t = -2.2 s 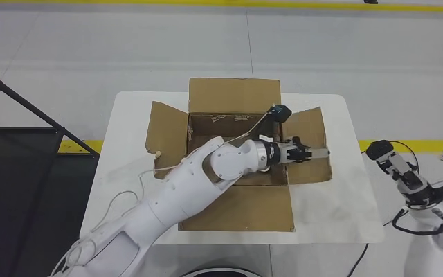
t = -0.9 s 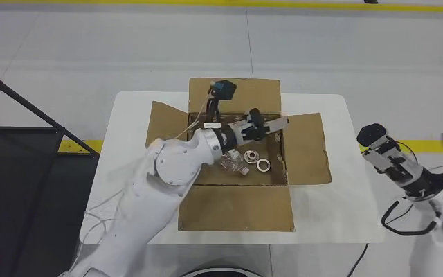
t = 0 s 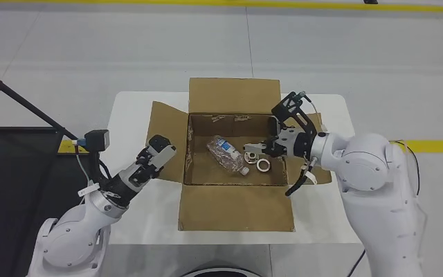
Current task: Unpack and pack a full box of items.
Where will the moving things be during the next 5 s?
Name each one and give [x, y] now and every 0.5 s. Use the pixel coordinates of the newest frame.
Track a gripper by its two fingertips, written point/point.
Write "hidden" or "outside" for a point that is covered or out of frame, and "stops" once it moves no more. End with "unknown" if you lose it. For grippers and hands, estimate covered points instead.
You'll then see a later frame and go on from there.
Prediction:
clear plastic bottle: [227, 154] [227, 154] [227, 154] [227, 154] [226, 155] [223, 154] [223, 152] [260, 135] [354, 136] [345, 152] [337, 146]
robot's left gripper: [165, 140]/[173, 150] [164, 138]/[172, 148] [119, 127]/[110, 126] stops
robot's right gripper: [243, 149]/[269, 122] [235, 153]/[265, 125] [211, 160]/[241, 132] [210, 166]/[238, 142] [210, 169]/[238, 147] [215, 164]/[231, 151] [211, 161]/[228, 147] [244, 138]/[269, 125] [335, 134]/[363, 137] [330, 153]/[351, 158] [319, 147]/[339, 150]

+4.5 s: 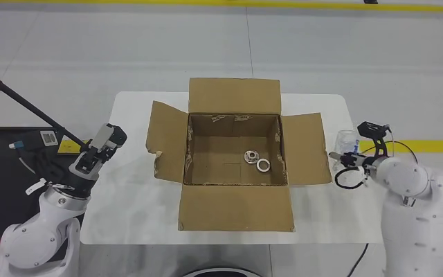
clear plastic bottle: [345, 152] [337, 146] [333, 144] [331, 145] stops
robot's right gripper: [330, 153]/[351, 158] [319, 147]/[339, 150] [317, 146]/[337, 150] [314, 144]/[339, 149] [316, 134]/[353, 140] [313, 113]/[362, 105] [237, 149]/[266, 120] [242, 157]/[258, 142] [243, 161]/[256, 151] [244, 159]/[253, 152] [245, 161]/[251, 156]

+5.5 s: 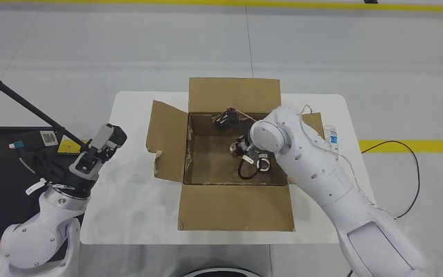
metal flange with holes: [237, 149] [230, 129] [271, 101] [307, 105] [354, 155] [350, 166] [347, 173] [346, 177] [347, 177] hidden hidden
robot's right gripper: [235, 150]/[239, 147] [231, 134]/[235, 128] [271, 105]/[275, 99] [304, 105]/[310, 102] [353, 153]/[360, 154] [349, 164]/[354, 165] [346, 171]/[351, 173] [335, 170]/[359, 177] [325, 127]/[374, 126] [245, 144]/[272, 109] [235, 151]/[258, 115]

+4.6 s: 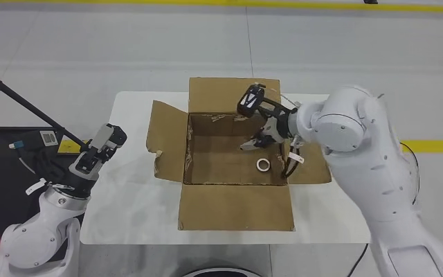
metal ring: [263, 165] [263, 165] [263, 165] [263, 165] [263, 165] [263, 165] [261, 165] [258, 167] [256, 172] stops
robot's right gripper: [241, 150]/[264, 113] [235, 151]/[258, 115] [240, 165]/[254, 126] [253, 169]/[260, 142] [259, 165]/[263, 149] [257, 167]/[261, 154] [259, 164]/[262, 155] [254, 163]/[257, 155] [251, 159]/[255, 149] [254, 172]/[259, 156] [257, 172]/[261, 159]

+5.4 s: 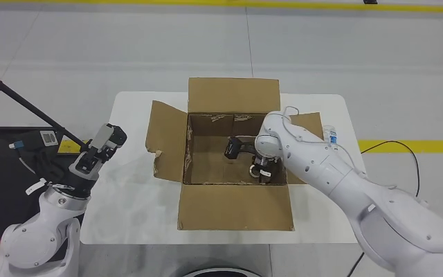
metal ring: [255, 171] [253, 165] [247, 153] [248, 140] [274, 137] [311, 154] [354, 184] [339, 193] [333, 195] [328, 195] [328, 195]
robot's right gripper: [255, 170]/[259, 160] [256, 161]/[256, 161] [245, 148]/[246, 147] [243, 133]/[243, 132] [269, 131]/[269, 130] [323, 137]/[324, 137] [357, 181]/[358, 181] [342, 193]/[342, 193] [334, 194]/[339, 194] [328, 191]/[341, 194] [330, 156]/[364, 159]

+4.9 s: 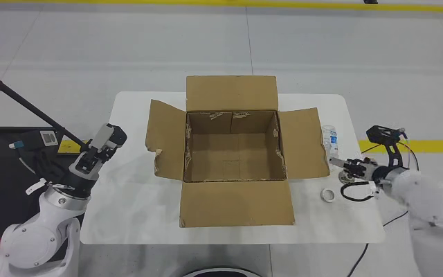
cardboard box: [235, 148] [235, 148] [235, 148] [219, 149] [215, 151] stops
robot's right gripper: [329, 159]/[365, 165] [311, 154]/[336, 150] [293, 156]/[316, 147] [276, 159]/[301, 146] [273, 170]/[301, 154] [288, 168]/[323, 155] [290, 166]/[323, 154] [329, 181]/[368, 173] [328, 194]/[348, 188] [326, 194]/[340, 190] [326, 194]/[337, 191]

